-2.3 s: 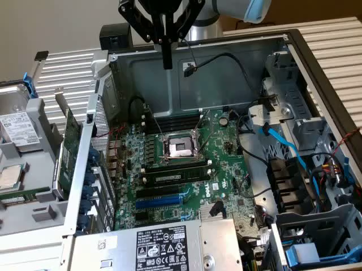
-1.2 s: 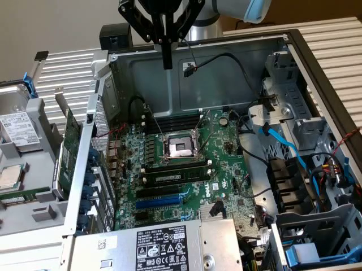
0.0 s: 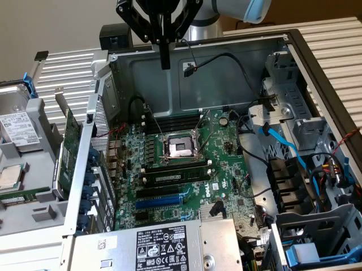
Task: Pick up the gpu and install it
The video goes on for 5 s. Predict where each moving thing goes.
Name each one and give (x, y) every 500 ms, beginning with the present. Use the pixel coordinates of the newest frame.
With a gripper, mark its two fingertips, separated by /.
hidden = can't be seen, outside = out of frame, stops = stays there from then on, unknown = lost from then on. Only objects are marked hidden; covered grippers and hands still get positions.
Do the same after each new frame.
black robot gripper: (164, 69)/(169, 68) (158, 70)/(162, 69) (150, 71)/(155, 70) (137, 72)/(142, 72) (124, 74)/(128, 74) (110, 76)/(115, 75) (97, 77)/(102, 77) (84, 79)/(88, 78) (71, 81)/(75, 80) (58, 83)/(62, 82) (44, 85)/(49, 84)

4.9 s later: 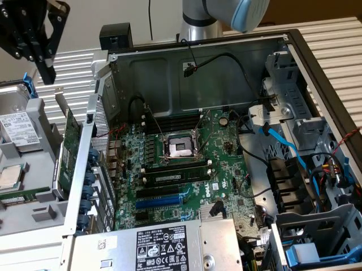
black robot gripper: (47, 84)/(51, 84) (34, 89)/(39, 88) (23, 95)/(27, 94) (21, 99)/(26, 98) (22, 100)/(27, 99) stops

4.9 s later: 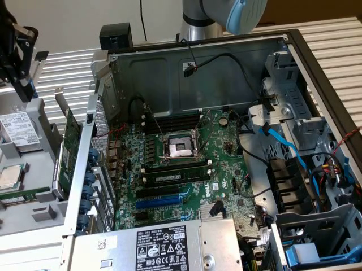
black robot gripper: (25, 102)/(29, 101) (25, 103)/(30, 101) (27, 106)/(32, 104) (29, 111)/(33, 110) (31, 118)/(36, 116) (32, 125)/(40, 121) (29, 130)/(46, 124) (32, 135)/(50, 129) (35, 139)/(54, 133) (38, 143)/(57, 138) (41, 147)/(60, 143)

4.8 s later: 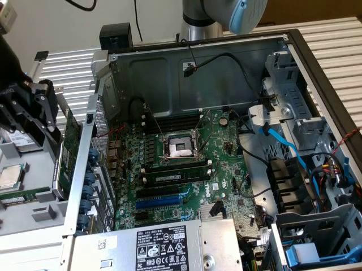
black robot gripper: (40, 146)/(59, 141) (42, 150)/(61, 146) (44, 154)/(63, 150) (47, 158)/(65, 154) (49, 161)/(67, 159) (50, 163)/(69, 160) (52, 164)/(70, 161) (52, 165)/(71, 162) stops

